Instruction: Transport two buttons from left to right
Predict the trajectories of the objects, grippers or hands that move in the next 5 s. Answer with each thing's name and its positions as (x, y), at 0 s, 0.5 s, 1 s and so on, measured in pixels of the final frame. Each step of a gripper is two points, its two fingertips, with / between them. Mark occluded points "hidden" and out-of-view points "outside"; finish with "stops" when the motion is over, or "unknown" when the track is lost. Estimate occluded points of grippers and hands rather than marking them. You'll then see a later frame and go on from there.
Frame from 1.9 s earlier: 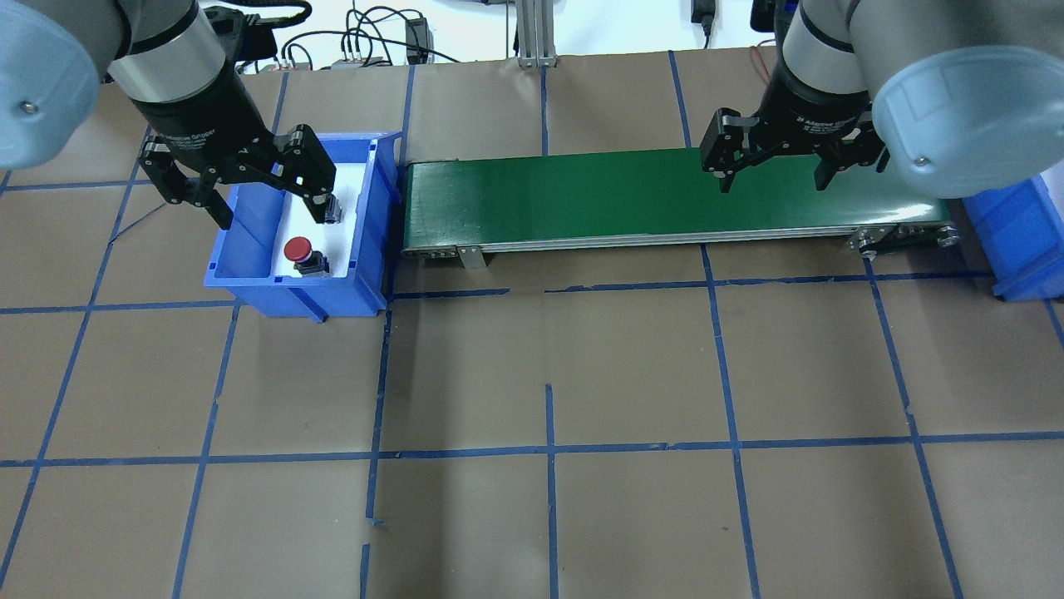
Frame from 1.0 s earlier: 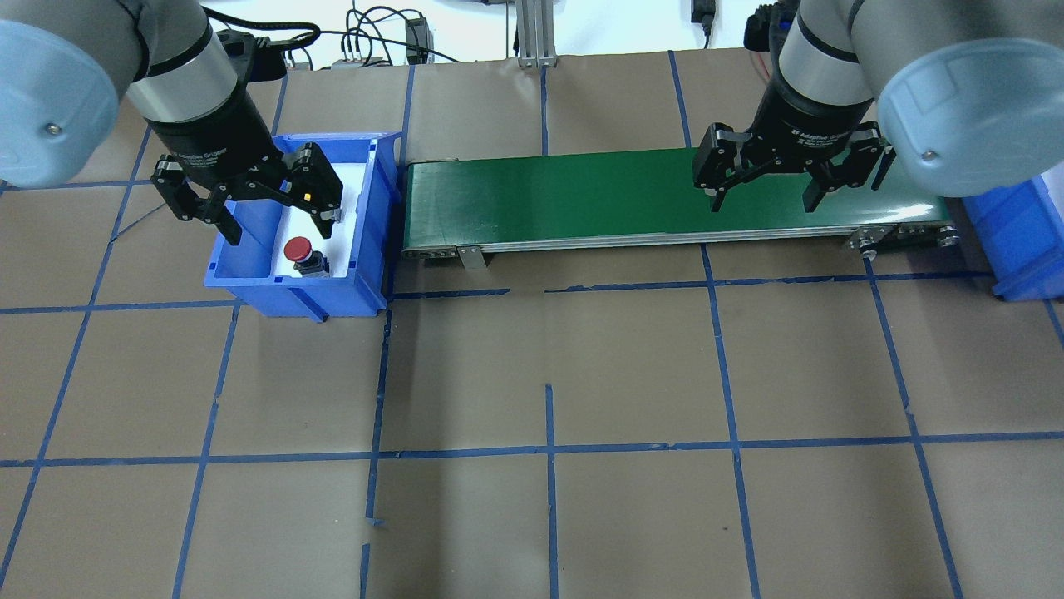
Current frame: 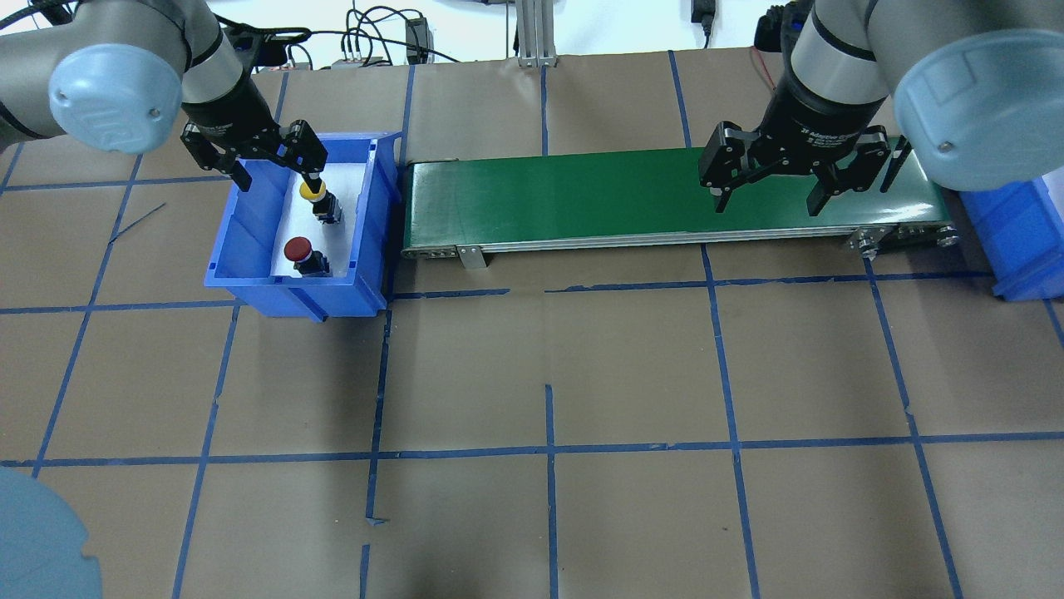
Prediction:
red push button: (306, 256) (306, 256) (306, 256) (306, 256) (304, 249) (305, 219) (331, 178) (361, 154) (402, 168) (438, 180) (448, 180)
robot's left gripper: (248, 186)/(313, 187) (270, 211)/(329, 212) (272, 239)/(330, 238) (276, 251)/(332, 247) (291, 250)/(318, 249) (277, 217)/(304, 215) (274, 164)/(304, 162) (360, 154)/(389, 149) (419, 169)/(445, 166) (423, 176)/(448, 175) (398, 161)/(454, 157)

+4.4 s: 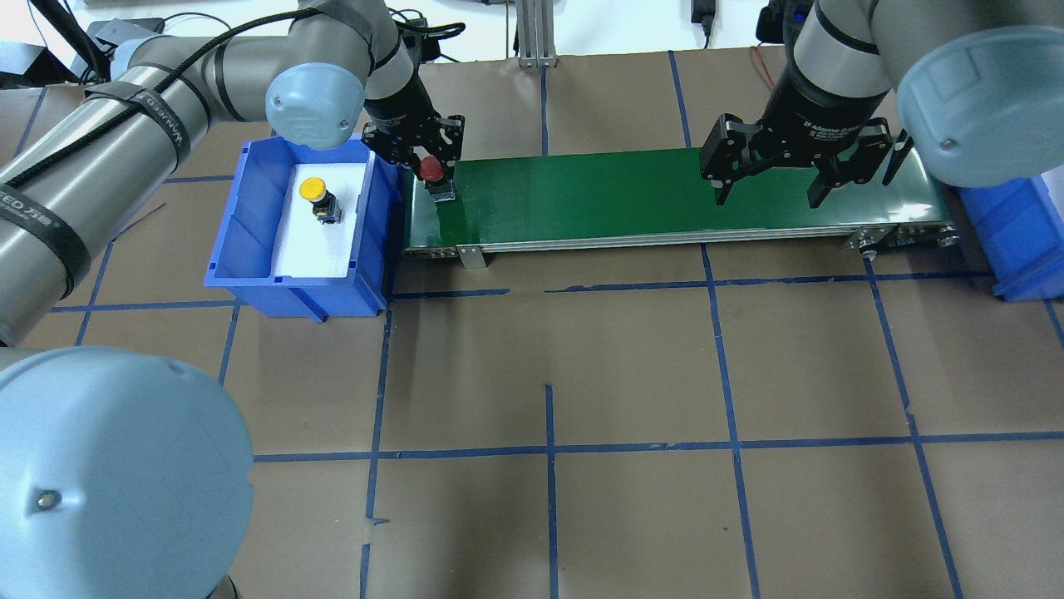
red push button: (437, 180) (447, 180) (456, 180) (465, 180) (471, 180) (480, 179) (491, 178) (500, 177) (508, 176) (517, 176) (524, 176)
yellow push button: (319, 200) (319, 200) (319, 200) (319, 200) (319, 200) (317, 197) (306, 187) (300, 169) (353, 155) (414, 159) (431, 174)
robot's left gripper: (423, 175)/(448, 174) (403, 165)/(456, 161) (330, 141)/(392, 141) (266, 156)/(326, 150) (279, 192)/(335, 182) (291, 200)/(339, 191) (299, 187)/(321, 184) (280, 168)/(305, 165) (338, 153)/(364, 150) (412, 159)/(437, 156) (421, 174)/(444, 171)

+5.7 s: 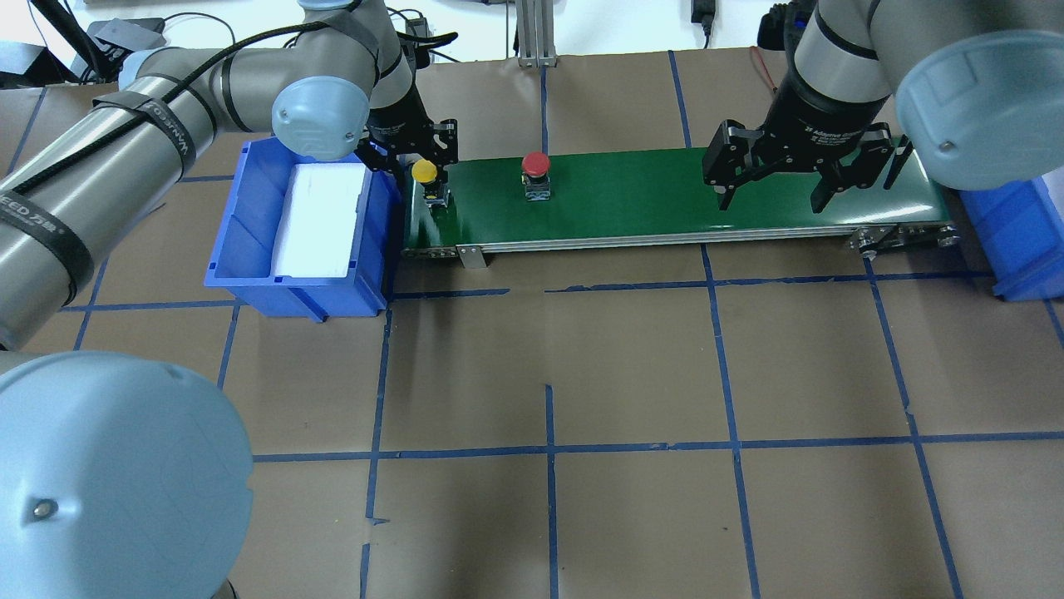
red push button: (535, 176) (543, 176) (552, 175) (561, 175) (571, 175) (579, 174) (588, 173) (597, 173) (606, 173) (615, 173) (623, 171)
yellow push button: (431, 181) (439, 183) (449, 183) (458, 181) (468, 181) (476, 181) (485, 181) (494, 181) (503, 181) (511, 180) (520, 180)
robot's left gripper: (409, 181)/(437, 178) (376, 159)/(437, 152) (309, 152)/(383, 142) (225, 187)/(312, 173) (226, 196)/(312, 190) (222, 198)/(308, 194) (224, 207)/(309, 203) stops
robot's right gripper: (725, 203)/(811, 206) (729, 201)/(814, 205) (735, 202)/(820, 205) (738, 201)/(823, 205) (734, 201)/(820, 205) (737, 201)/(823, 205) (736, 201)/(821, 205) (737, 199)/(823, 203) (738, 197)/(824, 201) (739, 193)/(825, 196) (740, 170)/(828, 174)

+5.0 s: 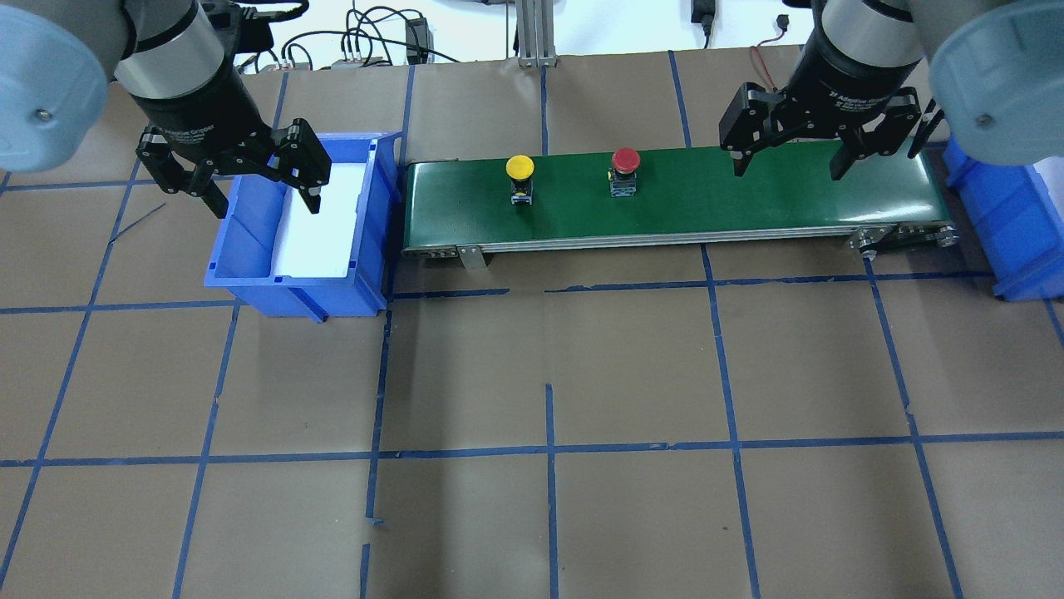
red push button: (623, 171) (632, 171) (641, 171) (650, 171) (659, 170) (667, 170) (674, 169) (680, 168) (691, 168) (703, 168) (715, 168)
yellow push button: (520, 180) (528, 179) (538, 178) (547, 178) (555, 177) (564, 176) (570, 176) (576, 176) (586, 176) (598, 175) (610, 175)
robot's right gripper: (740, 170)/(828, 174) (741, 177)/(829, 181) (739, 189)/(826, 192) (739, 189)/(826, 192) (736, 191)/(821, 192) (730, 194)/(811, 191) (737, 191)/(815, 184) (785, 142)/(856, 122) (858, 143)/(916, 114) (875, 164)/(915, 128) (870, 182)/(894, 142)

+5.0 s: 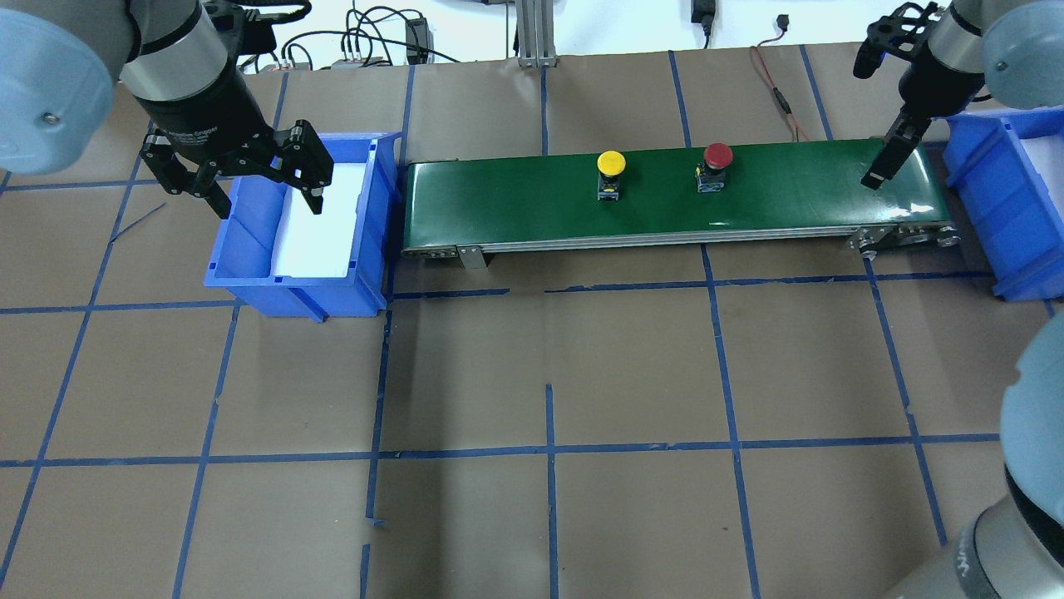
red push button: (715, 168) (724, 166) (733, 166) (742, 166) (752, 165) (759, 165) (768, 165) (778, 164) (789, 163) (800, 163) (809, 162)
yellow push button: (610, 175) (620, 175) (630, 175) (638, 174) (647, 173) (655, 173) (664, 172) (674, 171) (686, 171) (695, 170) (705, 170)
robot's right gripper: (870, 182)/(895, 142) (876, 183)/(879, 135) (877, 180)/(864, 130) (873, 184)/(857, 136) (869, 180)/(853, 130) (859, 183)/(840, 135) (847, 192)/(830, 142) stops

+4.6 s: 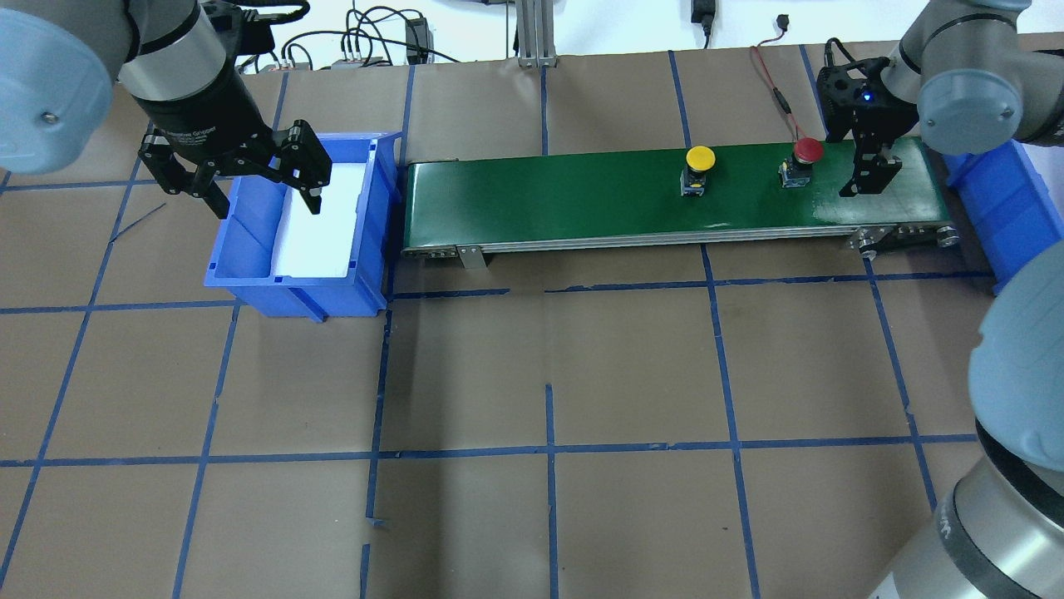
red push button: (801, 163) (810, 162) (819, 162) (828, 161) (835, 161) (861, 148) (891, 133) hidden hidden hidden hidden
yellow push button: (697, 170) (706, 170) (716, 170) (725, 169) (735, 168) (741, 168) (747, 168) (758, 167) (768, 167) (778, 166) (788, 165)
robot's right gripper: (846, 192)/(834, 142) (844, 193)/(831, 144) (843, 194)/(831, 144) (843, 193)/(831, 144) (841, 194)/(831, 151) (848, 177)/(843, 157) (955, 150)/(949, 128) outside outside outside outside

